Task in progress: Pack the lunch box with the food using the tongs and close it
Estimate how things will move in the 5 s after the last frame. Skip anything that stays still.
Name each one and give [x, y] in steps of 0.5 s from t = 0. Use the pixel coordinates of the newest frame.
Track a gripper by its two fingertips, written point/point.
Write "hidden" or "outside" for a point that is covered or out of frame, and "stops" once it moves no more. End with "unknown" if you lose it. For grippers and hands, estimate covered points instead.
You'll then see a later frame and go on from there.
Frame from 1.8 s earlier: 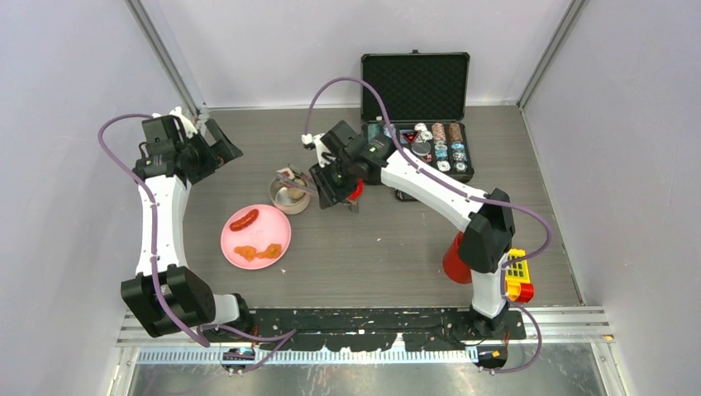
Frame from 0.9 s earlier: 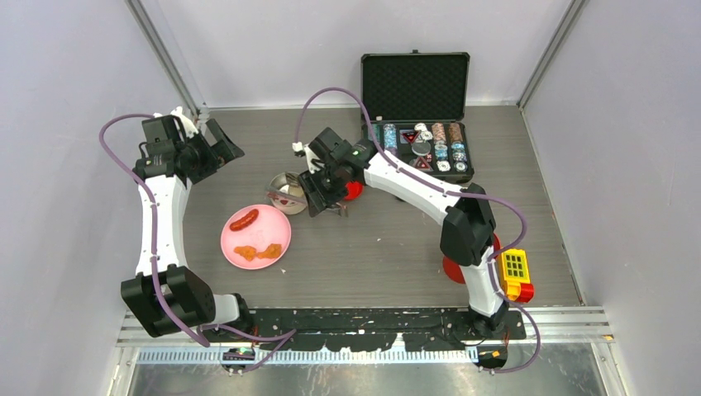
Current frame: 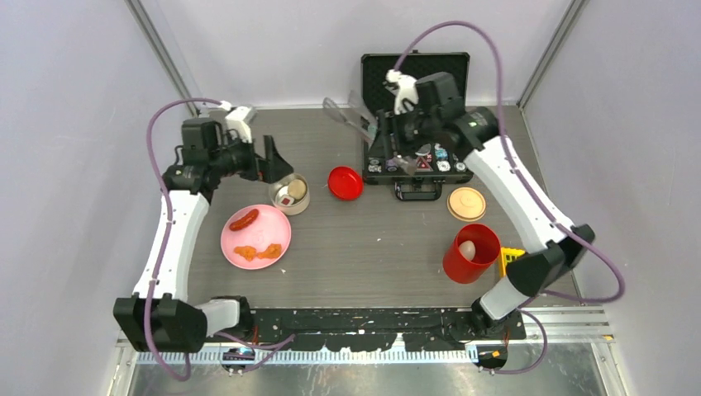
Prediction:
metal tongs: [367, 131] [445, 150] [499, 181] [514, 228] [501, 226] [482, 217] [464, 209] [461, 180] [461, 139] [410, 153] [357, 185]
tall red container: [471, 254] [471, 254] [471, 254] [471, 254] [471, 250] [454, 238] [432, 221] [422, 213] stops
robot's left gripper: [268, 162]/[293, 168] [351, 198]/[361, 233] [432, 250]/[415, 281] [468, 273]/[447, 297] [468, 263]/[450, 288] [462, 256]/[445, 281] [439, 240]/[425, 262] [424, 233]/[411, 257] [393, 228]/[392, 262] [300, 170]/[326, 183] [214, 176]/[242, 168]
robot's right gripper: [370, 155]/[384, 150] [447, 160]/[462, 160] [502, 199]/[517, 201] [510, 245]/[524, 247] [498, 245]/[510, 246] [476, 235]/[487, 233] [456, 222]/[467, 219] [458, 201]/[469, 199] [461, 157]/[473, 155] [419, 159]/[429, 154] [372, 204]/[377, 194]

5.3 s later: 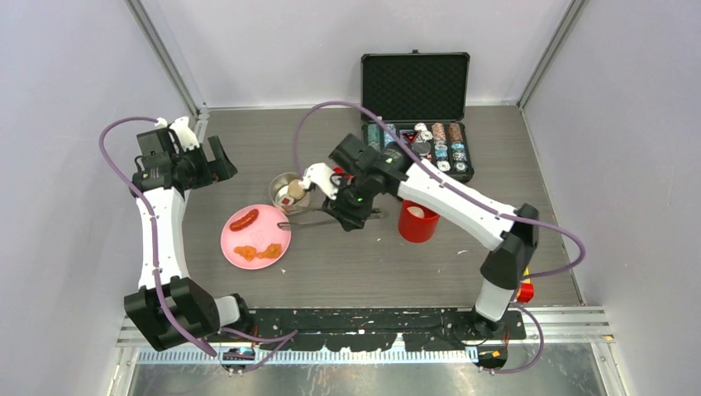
metal tongs: [326, 216] [310, 236] [304, 238] [304, 237] [317, 225] [391, 187] [443, 204] [465, 225] [457, 214] [392, 189] [329, 205]
orange fried chicken piece: [269, 252] [269, 252] [269, 252] [269, 249] [273, 230] [343, 168] [396, 176] [424, 200] [417, 214] hidden hidden
robot's left gripper: [205, 178]/[235, 169] [209, 188]/[238, 179] [207, 185]/[237, 176] [207, 185]/[237, 176] [207, 185]/[237, 176] [216, 185]/[244, 174] [221, 182]/[247, 171] [221, 181]/[247, 170] [221, 181]/[247, 170] [221, 181]/[247, 170] [212, 183]/[238, 169]
robot's right gripper: [347, 228]/[350, 216] [330, 244]/[332, 232] [324, 248]/[326, 235] [323, 246]/[325, 238] [328, 235]/[330, 226] [400, 200]/[406, 192] [454, 223]/[461, 216] [471, 243]/[480, 235] [463, 235]/[481, 220] [407, 201]/[419, 186] [337, 221]/[342, 207]

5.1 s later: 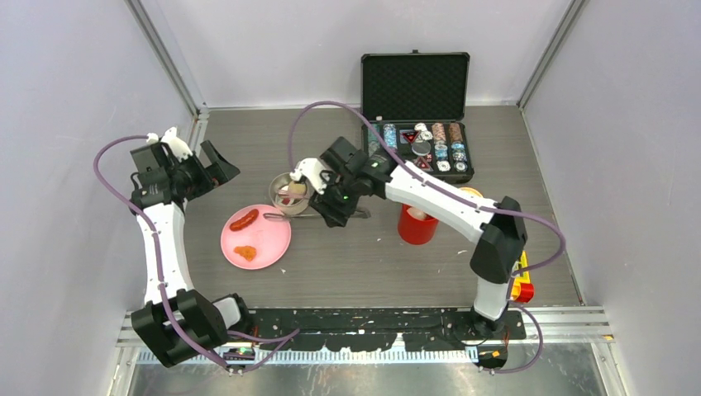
metal tongs: [318, 209] [287, 236] [283, 243] [285, 245] [293, 237] [351, 184] [422, 195] [461, 220] [465, 223] [445, 210] [382, 192]
orange fried chicken piece: [245, 253] [245, 253] [245, 250] [247, 245] [253, 237] [303, 167] [373, 169] [415, 187] [425, 199] [425, 214] [425, 214]
robot's left gripper: [211, 183]/[237, 169] [211, 184]/[236, 169] [211, 184]/[235, 169] [212, 184]/[236, 169] [212, 184]/[236, 169] [215, 185]/[239, 171] [225, 185]/[250, 174] [231, 184]/[257, 175] [237, 181]/[265, 177] stops
robot's right gripper: [329, 225]/[335, 211] [304, 250]/[309, 236] [299, 255]/[303, 244] [299, 261]/[302, 252] [308, 249]/[311, 242] [362, 201]/[366, 193] [430, 213]/[436, 204] [471, 239]/[478, 230] [474, 245]/[487, 231] [463, 230]/[476, 216] [392, 209]/[397, 194]

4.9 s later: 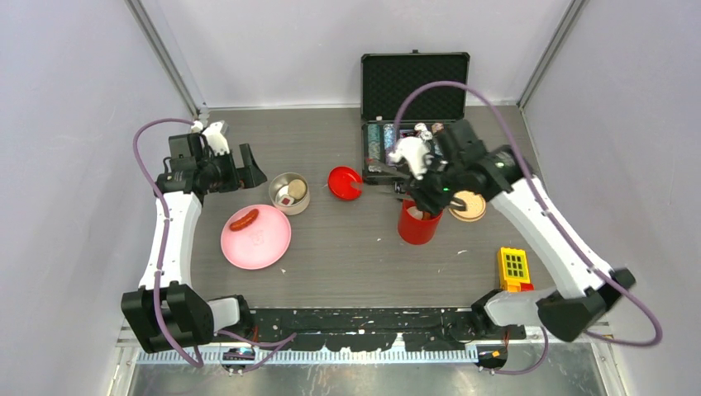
metal tongs: [405, 189] [327, 200] [286, 212] [281, 218] [281, 225] [284, 211] [282, 211] [284, 217] [285, 221] [285, 210] [285, 215]
robot's left gripper: [236, 182]/[265, 177] [225, 183]/[253, 173] [222, 181]/[248, 169] stops
robot's right gripper: [418, 207]/[427, 192] [339, 214]/[341, 203] [300, 221]/[302, 211] [297, 228]/[298, 217] [297, 239]/[299, 230] [296, 222]/[299, 210] [298, 221]/[301, 209] [299, 228]/[302, 218] [300, 239]/[302, 230] [299, 219]/[302, 208] [302, 230]/[304, 218]

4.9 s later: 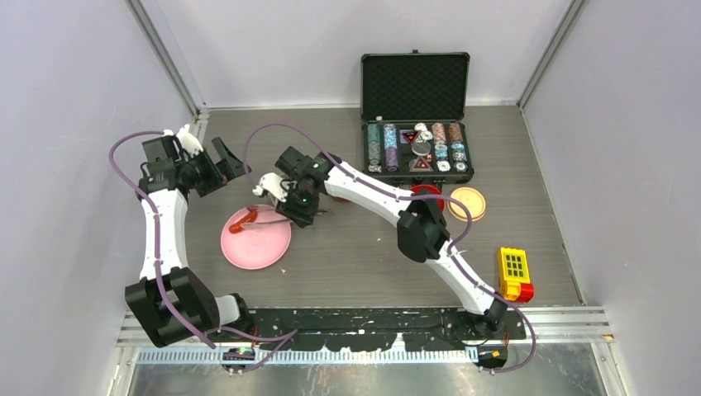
metal tongs: [285, 214] [285, 216] [285, 219] [285, 228] [293, 231] [315, 223] [367, 204] [433, 204] [461, 212] [462, 215] [415, 204]
red sausage: [243, 222] [243, 224] [242, 228] [242, 237] [252, 242] [271, 229] [315, 193] [386, 172] [420, 183] [423, 204] hidden
robot's left gripper: [226, 182]/[249, 168] [225, 182]/[248, 168] [225, 183]/[247, 168] [225, 182]/[247, 168] [224, 183]/[246, 168] [219, 181]/[243, 168] [223, 180]/[250, 171] [236, 182]/[266, 179] [239, 181]/[269, 180] [239, 181]/[269, 180] [236, 179]/[266, 175]
robot's right gripper: [301, 227]/[303, 215] [301, 227]/[303, 215] [302, 229]/[303, 218] [303, 240]/[302, 228] [308, 240]/[308, 233] [326, 232]/[327, 224] [377, 210]/[380, 202] [454, 218]/[461, 210] [476, 244]/[483, 238] [469, 246]/[482, 234] [439, 210]/[449, 199]

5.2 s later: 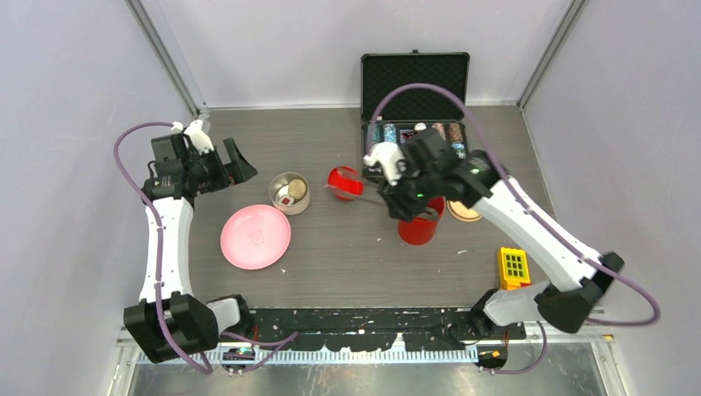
metal tongs: [378, 195] [307, 209] [281, 224] [274, 236] stops
robot's left gripper: [228, 179]/[256, 170] [223, 179]/[250, 167] [223, 178]/[250, 167] [224, 178]/[251, 167] [225, 178]/[251, 167] [227, 178]/[253, 168] [257, 156]/[282, 169] [333, 168]/[330, 197] [348, 180]/[342, 194] [342, 196]/[339, 202] [343, 200]/[343, 200]
robot's right gripper: [392, 214]/[399, 202] [315, 224]/[321, 214] [293, 239]/[300, 229] [288, 252]/[298, 236] [287, 254]/[300, 233] [279, 234]/[293, 212] [339, 170]/[359, 154] [406, 160]/[432, 152] [417, 167]/[443, 159] [419, 167]/[446, 159] [422, 162]/[450, 156]

